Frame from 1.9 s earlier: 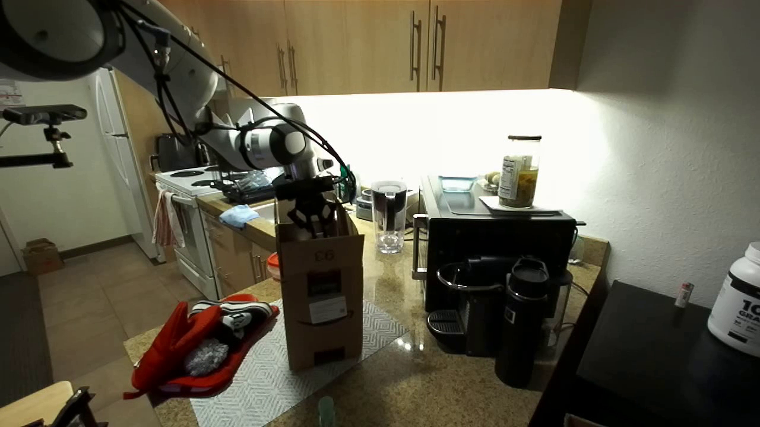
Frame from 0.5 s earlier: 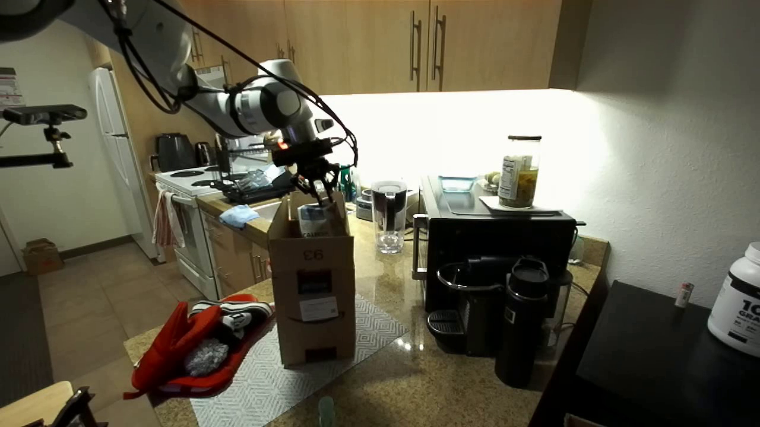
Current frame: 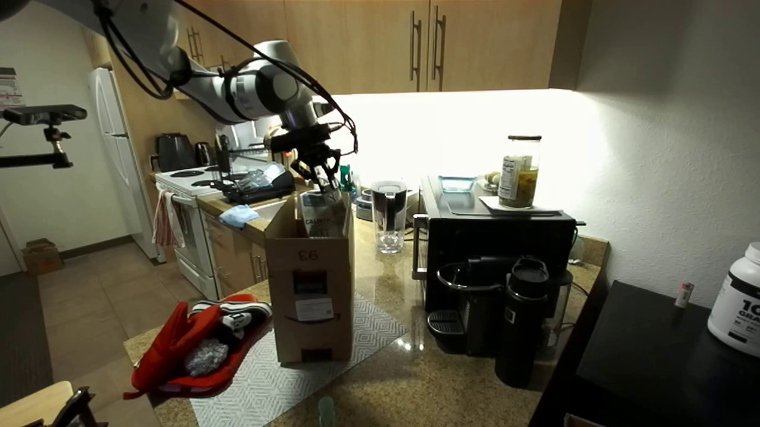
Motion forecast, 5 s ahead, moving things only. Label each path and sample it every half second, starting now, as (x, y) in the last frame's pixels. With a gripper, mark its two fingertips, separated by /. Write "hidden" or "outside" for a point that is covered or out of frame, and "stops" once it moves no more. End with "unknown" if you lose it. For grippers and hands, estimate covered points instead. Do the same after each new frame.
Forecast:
white and blue snack pouch: (322, 222) (323, 205) (322, 193) (320, 181) (320, 168) (327, 159) (336, 158) (350, 169) (368, 183) (382, 201) (391, 233)
gripper: (333, 188)/(324, 191) (330, 169)/(321, 171) (327, 157)/(318, 159) (324, 146)/(315, 147) (323, 133)/(315, 133) (332, 124)/(324, 123) (335, 116)/(329, 114) (350, 134)/(345, 132) (366, 143)/(363, 141) (378, 160)/(375, 158) (385, 192)/(383, 190)

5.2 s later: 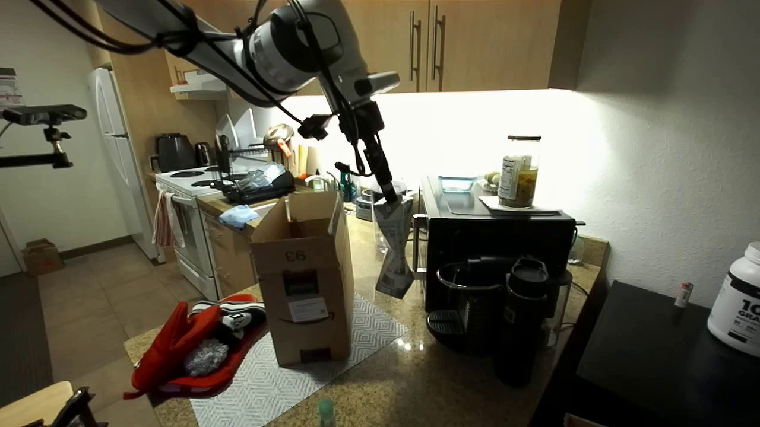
white and blue snack pouch: (394, 246) (397, 271) (406, 294) (418, 321) (405, 330) (395, 345) (396, 354) (389, 355) (369, 350) stops
gripper: (393, 201)/(392, 199) (400, 223)/(397, 220) (409, 246)/(405, 243) (420, 275)/(414, 272) (407, 285)/(402, 281) (394, 307)/(390, 302) (397, 317)/(393, 308) (397, 309)/(387, 291) (390, 278)/(379, 260) (362, 207)/(349, 194) (323, 179)/(306, 169)

